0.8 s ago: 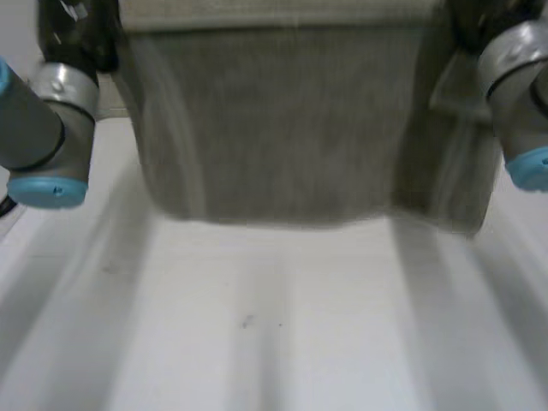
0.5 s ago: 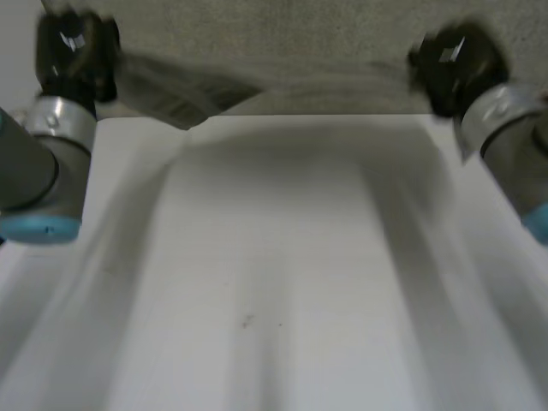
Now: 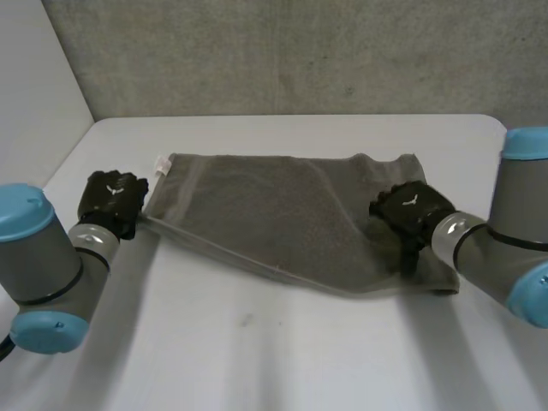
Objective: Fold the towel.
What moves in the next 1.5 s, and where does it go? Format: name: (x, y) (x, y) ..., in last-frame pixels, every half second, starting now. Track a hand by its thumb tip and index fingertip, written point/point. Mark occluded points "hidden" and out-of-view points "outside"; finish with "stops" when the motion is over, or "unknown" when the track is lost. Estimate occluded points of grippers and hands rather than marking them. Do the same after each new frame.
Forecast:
grey towel: (306, 218) (306, 218) (302, 215) (296, 211)
left robot hand: (140, 215)/(140, 202) (130, 214)/(129, 201) (126, 216)/(126, 203) (125, 219)/(124, 207)
right robot hand: (408, 273)/(372, 214) (439, 302)/(414, 240) (447, 288)/(431, 246) (450, 264)/(443, 246)

